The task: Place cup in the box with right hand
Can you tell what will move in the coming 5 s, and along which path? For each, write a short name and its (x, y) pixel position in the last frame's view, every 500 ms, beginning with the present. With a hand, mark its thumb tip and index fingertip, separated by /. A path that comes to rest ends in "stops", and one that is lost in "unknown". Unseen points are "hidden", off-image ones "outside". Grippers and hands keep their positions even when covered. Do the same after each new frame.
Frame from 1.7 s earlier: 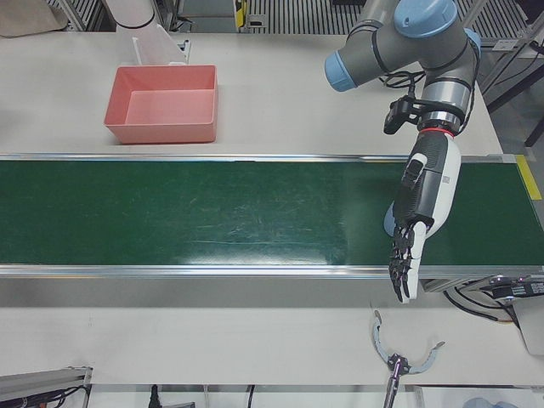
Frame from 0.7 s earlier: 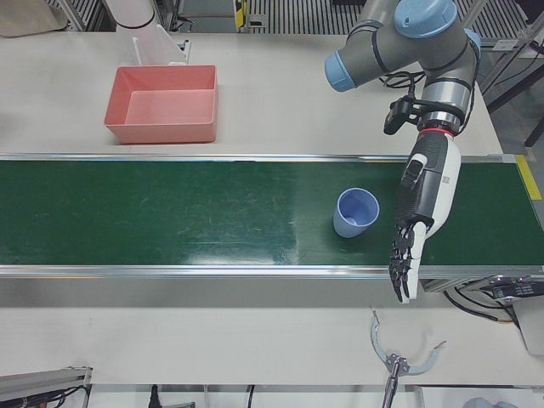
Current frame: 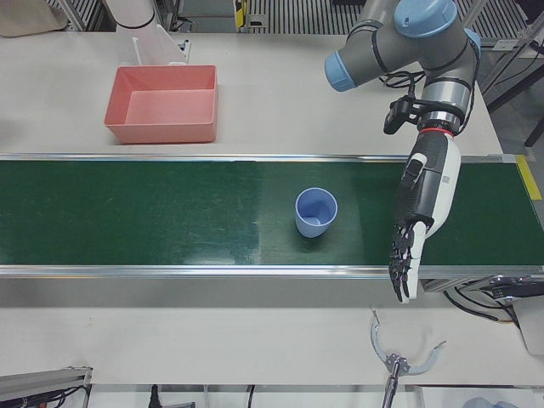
blue plastic cup: (315, 212) (287, 212) (258, 211) (230, 211) (201, 211) (174, 211) (146, 211) (118, 211) (90, 211) (64, 211) (39, 211)

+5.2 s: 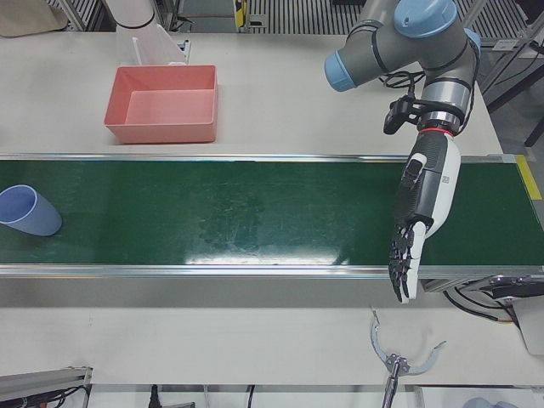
blue plastic cup: (28, 211) (16, 211) (3, 211) hidden hidden hidden hidden hidden hidden hidden hidden

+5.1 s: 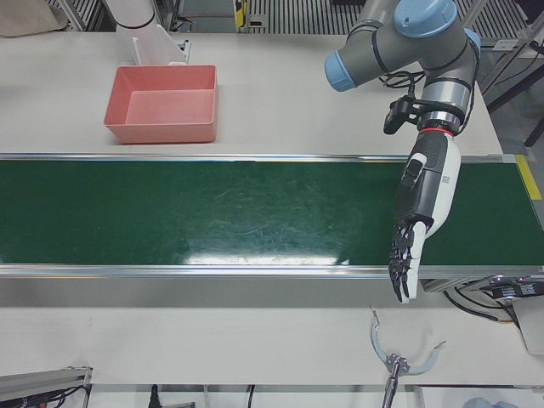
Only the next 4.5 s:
blue plastic cup: hidden hidden hidden (102, 76) (106, 73) (109, 70) (142, 88) (172, 107) (171, 117) (171, 122)
left robot hand: outside outside outside (111, 55)/(118, 95) (108, 51)/(123, 96) (105, 48)/(127, 96) (105, 57)/(127, 95) (88, 64)/(111, 91) (34, 55)/(59, 83) outside

